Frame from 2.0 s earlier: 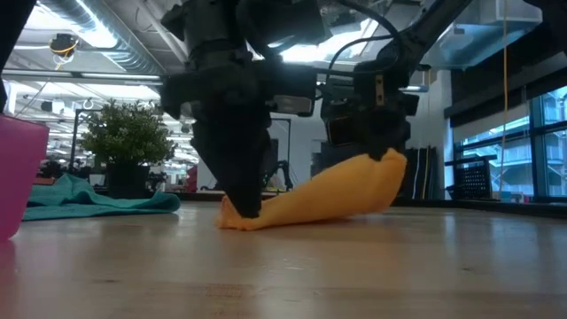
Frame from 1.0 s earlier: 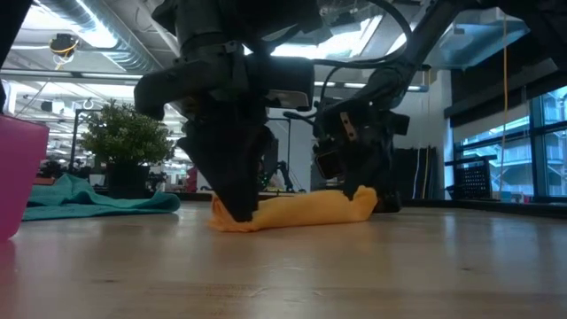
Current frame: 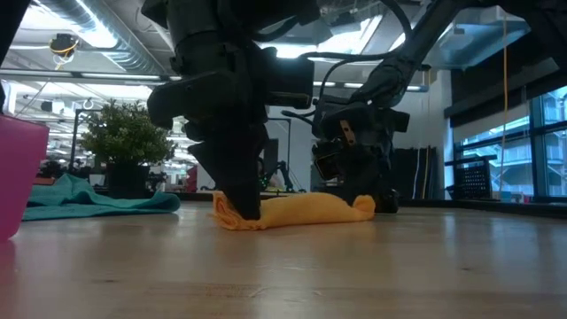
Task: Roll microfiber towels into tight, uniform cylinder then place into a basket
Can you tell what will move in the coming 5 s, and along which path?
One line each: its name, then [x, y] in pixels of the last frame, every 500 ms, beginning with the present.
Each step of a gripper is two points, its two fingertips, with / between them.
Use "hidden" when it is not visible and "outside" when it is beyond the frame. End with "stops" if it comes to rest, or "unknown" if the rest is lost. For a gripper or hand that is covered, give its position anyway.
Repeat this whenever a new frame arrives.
orange microfiber towel: [292, 211] [287, 206] [282, 201] [280, 197] [280, 196] [280, 197] [280, 197] [284, 199] [291, 202] [293, 203] [294, 195]
robot's left gripper: [248, 220]/[248, 220] [259, 180]/[259, 180] [237, 182]/[237, 182] [221, 177]/[221, 176] [227, 158]/[227, 158] [254, 170]/[254, 170] [266, 181]/[266, 181] [256, 185]/[256, 185] [240, 206]/[240, 206] [234, 219]/[234, 219] [234, 221]/[234, 221]
robot's right gripper: [357, 220]/[358, 222] [358, 221]/[358, 222] [360, 223]/[361, 225] [360, 224]/[361, 225] [360, 224]/[360, 225] [359, 224]/[360, 225] [359, 224]/[360, 225] [359, 224]/[360, 225] [359, 224]/[360, 225] [346, 205]/[347, 208] [339, 171]/[340, 173]

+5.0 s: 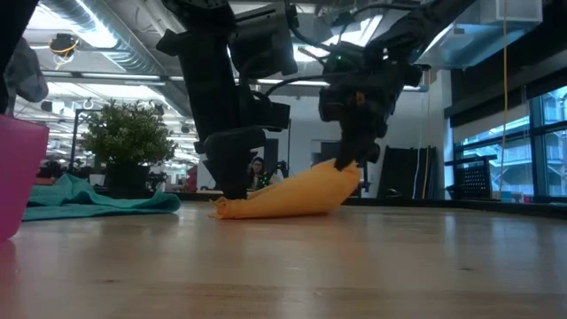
orange microfiber towel: [294, 195] [296, 196] [296, 196] [296, 197] [287, 203] [283, 203] [281, 203] [280, 202] [280, 202] [276, 202] [269, 201]
robot's left gripper: [234, 221]/[234, 221] [233, 221]/[233, 221] [232, 222]/[232, 222] [232, 222]/[232, 222] [231, 223]/[231, 223] [231, 223]/[231, 223] [231, 223]/[231, 223] [231, 223]/[231, 223] [235, 221]/[236, 222] [235, 210]/[242, 214] [215, 203]/[225, 213]
robot's right gripper: [339, 171]/[340, 173] [342, 171]/[342, 174] [337, 163]/[337, 171] [349, 139]/[341, 149] [334, 200]/[327, 203] [330, 212]/[323, 214] [321, 203]/[314, 206] stops

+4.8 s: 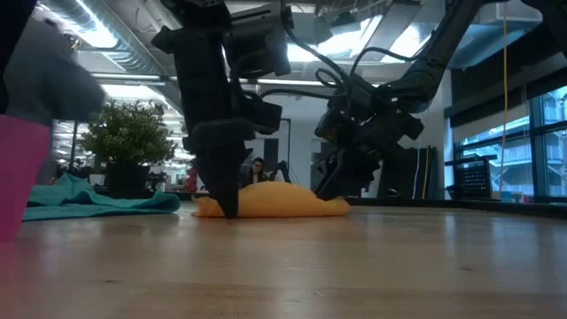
orange microfiber towel: [271, 201] [267, 201] [266, 201] [266, 199] [266, 199] [266, 199] [266, 199] [264, 199] [256, 196] [247, 193] [235, 165]
robot's left gripper: [223, 209]/[231, 216] [217, 200]/[228, 208] [219, 199]/[233, 207] [219, 187]/[232, 192] [258, 160]/[270, 162] [260, 205]/[271, 216] [259, 205]/[271, 218] [259, 215]/[265, 221] [260, 218]/[260, 218] [258, 218]/[258, 218] [239, 182]/[239, 182]
robot's right gripper: [320, 201]/[312, 204] [319, 201]/[312, 204] [319, 201]/[312, 204] [319, 200]/[311, 203] [318, 199]/[311, 202] [318, 200]/[311, 202] [318, 200]/[311, 203] [318, 200]/[311, 203] [314, 196]/[307, 199] [327, 165]/[321, 169] [369, 120]/[363, 126]

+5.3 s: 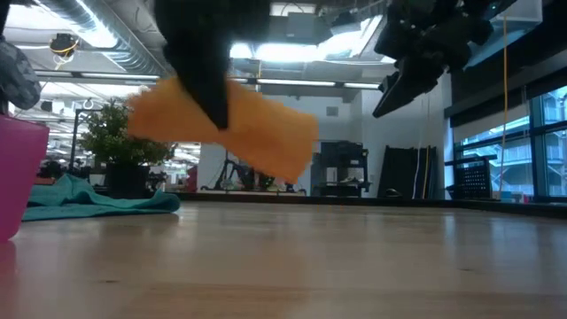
orange microfiber towel: [225, 126] [115, 55] [52, 39] hidden hidden hidden hidden hidden hidden hidden hidden
robot's left gripper: [226, 131]/[226, 130] [114, 60]/[113, 60] outside outside outside stops
robot's right gripper: [381, 111]/[374, 117] [382, 111]/[375, 117] [384, 104]/[375, 112] [389, 89]/[377, 100] stops

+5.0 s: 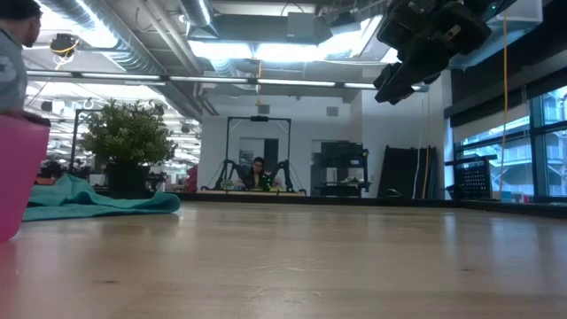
robot's left gripper: outside outside outside outside outside outside outside [25, 64]/[8, 51] [47, 96]/[44, 81] [29, 107]/[31, 89] [36, 105]/[44, 87]
robot's right gripper: [389, 89]/[377, 100] [389, 89]/[377, 100] [389, 89]/[377, 100] [389, 89]/[377, 100] [389, 89]/[377, 100] [389, 89]/[377, 100] [389, 89]/[377, 100] [389, 89]/[377, 100] [386, 89]/[374, 100] [368, 75]/[358, 85] [316, 41]/[308, 53]

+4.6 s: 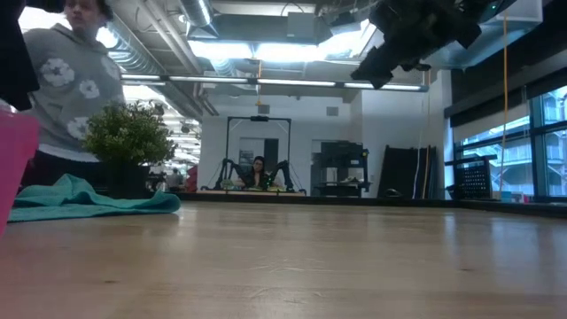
teal microfiber towel: [81, 202] [81, 202] [81, 202] [81, 202] [81, 202] [82, 202] [85, 201] [116, 201] [155, 200] [194, 199] [232, 192]
robot's left gripper: [28, 107]/[34, 89] [36, 105]/[44, 87] [32, 107]/[41, 92] [26, 108]/[32, 94] [27, 108]/[31, 94] [27, 108]/[31, 94] [27, 108]/[31, 94] [27, 108]/[31, 94] [27, 108]/[31, 95] [49, 108]/[57, 96] [101, 125]/[111, 123]
robot's right gripper: [361, 68]/[352, 79] [300, 43]/[293, 55] [213, 101]/[209, 107] [160, 173]/[159, 169] [163, 204]/[163, 195] [168, 205]/[168, 204] [178, 198]/[178, 198] [180, 159]/[180, 159] [223, 160]/[223, 160] [265, 145]/[265, 145] [288, 122]/[288, 122]

